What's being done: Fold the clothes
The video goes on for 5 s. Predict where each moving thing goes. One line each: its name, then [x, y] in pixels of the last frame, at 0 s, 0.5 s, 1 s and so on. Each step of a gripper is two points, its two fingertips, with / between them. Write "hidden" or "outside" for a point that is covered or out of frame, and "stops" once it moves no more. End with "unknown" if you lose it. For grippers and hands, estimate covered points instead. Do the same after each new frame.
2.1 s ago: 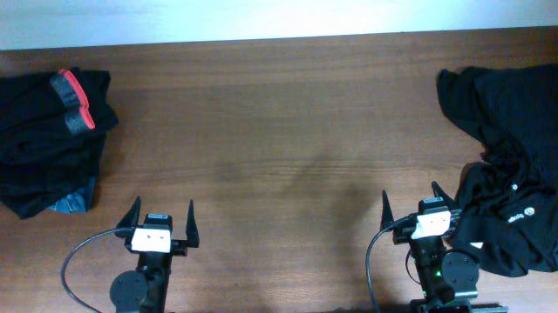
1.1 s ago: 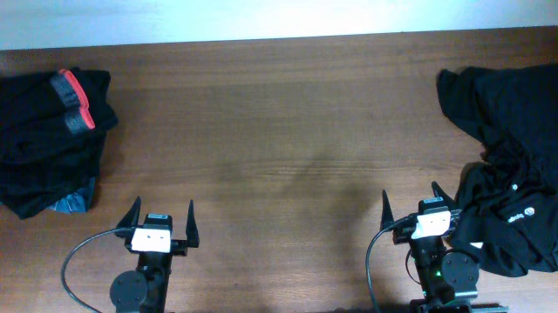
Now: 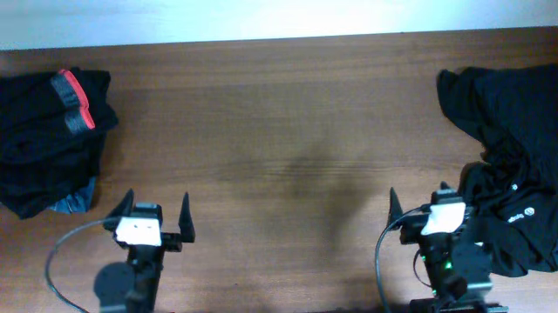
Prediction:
black T-shirt with white logo: [509, 183] [509, 183] [509, 183] [509, 183] [509, 183] [509, 183] [509, 183] [507, 161] [499, 135] [465, 117] [364, 121]
robot's left gripper: [131, 191]/[183, 193] [124, 153]/[176, 154] [125, 149]/[177, 150] [125, 141]/[176, 142] [134, 143]/[181, 143] [135, 139]/[182, 139] stops
robot's right gripper: [395, 188]/[443, 183] [397, 159]/[446, 154] [470, 156]/[519, 174] [529, 173]/outside [523, 170]/[556, 199] [529, 171]/outside [531, 178]/[556, 202] [542, 184]/[543, 184] outside [512, 23]/[512, 23] [356, 59]/[356, 59]

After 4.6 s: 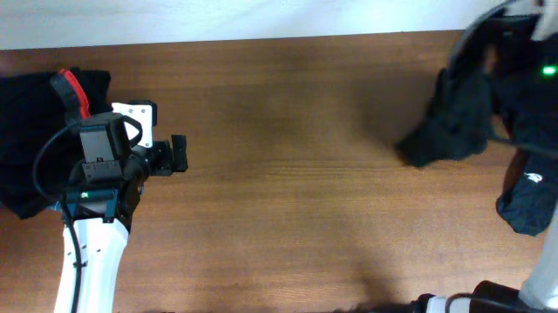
black T-shirt with white logo: [459, 113] [364, 120] [363, 111] [352, 125] [342, 139] [336, 147] [336, 147] [336, 147] [336, 147] [336, 147] [302, 133]
robot's left gripper: [135, 138]/[182, 138] [135, 138]/[182, 138] [139, 136]/[182, 136] [175, 117]/[212, 125] [170, 118]/[207, 124] [194, 121]/[229, 127] [277, 140]/[304, 140] [283, 140]/[298, 139] [292, 142]/[304, 141] [299, 142]/[299, 142] [227, 73]/[227, 73]
robot's right gripper: [472, 26]/[472, 26] [357, 55]/[357, 55] [386, 34]/[386, 33] [437, 27]/[437, 27] [280, 84]/[292, 72] [386, 63]/[426, 56] [407, 79]/[447, 80] [407, 82]/[448, 83] stops

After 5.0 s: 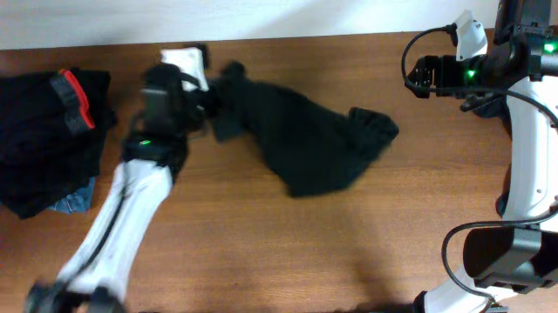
black T-shirt with white logo: [302, 133] [251, 123] [231, 82] [224, 72] [220, 70] [202, 63] [203, 64] [218, 73] [266, 85] [286, 107] [288, 114]
robot's left gripper: [227, 73]/[227, 73] [208, 66]/[208, 66] outside outside outside outside outside outside [137, 17]/[137, 17] [182, 63]/[182, 63] [183, 63]/[183, 63]
robot's right gripper: [406, 84]/[448, 85] [370, 116]/[406, 108] [351, 125]/[385, 111] [310, 142]/[335, 117] [275, 153]/[295, 123] [240, 150]/[263, 118] [237, 126]/[250, 116] [277, 97]/[278, 97] [397, 56]/[397, 56] [403, 61]/[403, 61] [403, 61]/[403, 61]

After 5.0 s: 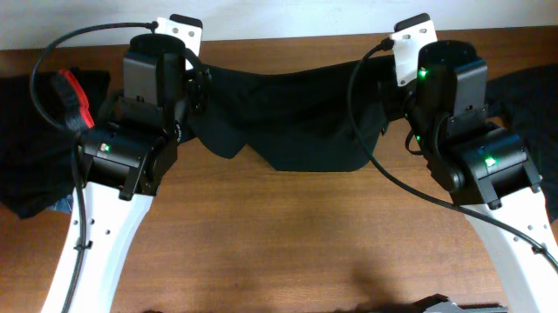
black T-shirt with white logo: [288, 115] [296, 106] [315, 116] [334, 126] [307, 145] [298, 149] [298, 149] [298, 149] [298, 149] [298, 148] [298, 141]
robot's left gripper: [183, 63]/[183, 63] [163, 32]/[163, 32] [177, 45]/[178, 46] [199, 105]/[199, 105] [188, 108]/[204, 107] [156, 115]/[196, 111] [197, 151]/[217, 152] [236, 162]/[260, 177] [245, 168]/[263, 184] [245, 178]/[245, 178] [213, 65]/[213, 65]
robot's right gripper: [403, 61]/[403, 61] [430, 51]/[431, 51] [445, 47]/[446, 47] [478, 55]/[478, 55] [378, 59]/[404, 53] [364, 113]/[405, 104] [366, 140]/[401, 133] stops

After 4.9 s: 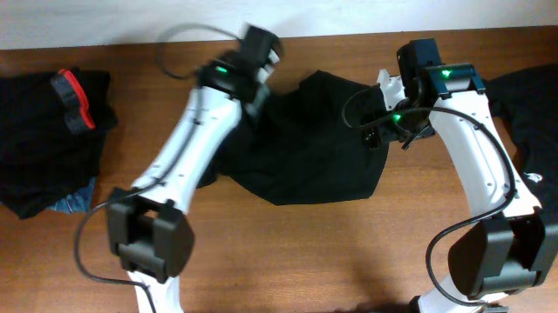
black T-shirt with white logo: [300, 143] [286, 131] [286, 131] [286, 131] [286, 131] [290, 130] [294, 128] [294, 128] [294, 129] [295, 123] [296, 120]
robot's left gripper: [235, 86]/[235, 86] [104, 96]/[149, 95] [153, 138]/[195, 142] [167, 134]/[201, 138] [197, 149]/[197, 149] [208, 102]/[208, 102] [209, 95]/[209, 95] stops
robot's right gripper: [365, 140]/[400, 133] [365, 143]/[401, 136] [366, 146]/[401, 139] [366, 146]/[401, 139] [368, 154]/[403, 147] [350, 190]/[382, 184] [333, 209]/[360, 200] [333, 200]/[359, 190] [348, 190]/[350, 190] [388, 123]/[413, 118] [362, 171]/[384, 165]

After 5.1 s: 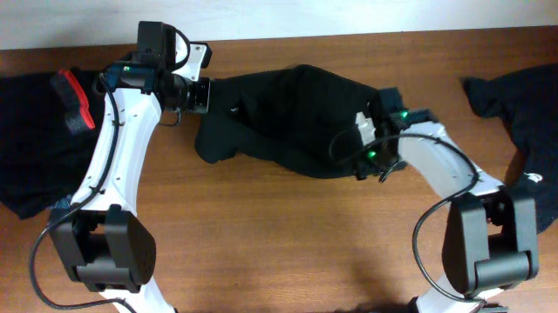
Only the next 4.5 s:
robot's right gripper: [355, 172]/[377, 167] [358, 169]/[359, 169] [379, 127]/[382, 127] [374, 153]/[394, 148] [372, 129]/[388, 126] [371, 136]/[386, 134] [368, 137]/[382, 135] [368, 134]/[382, 132] stops

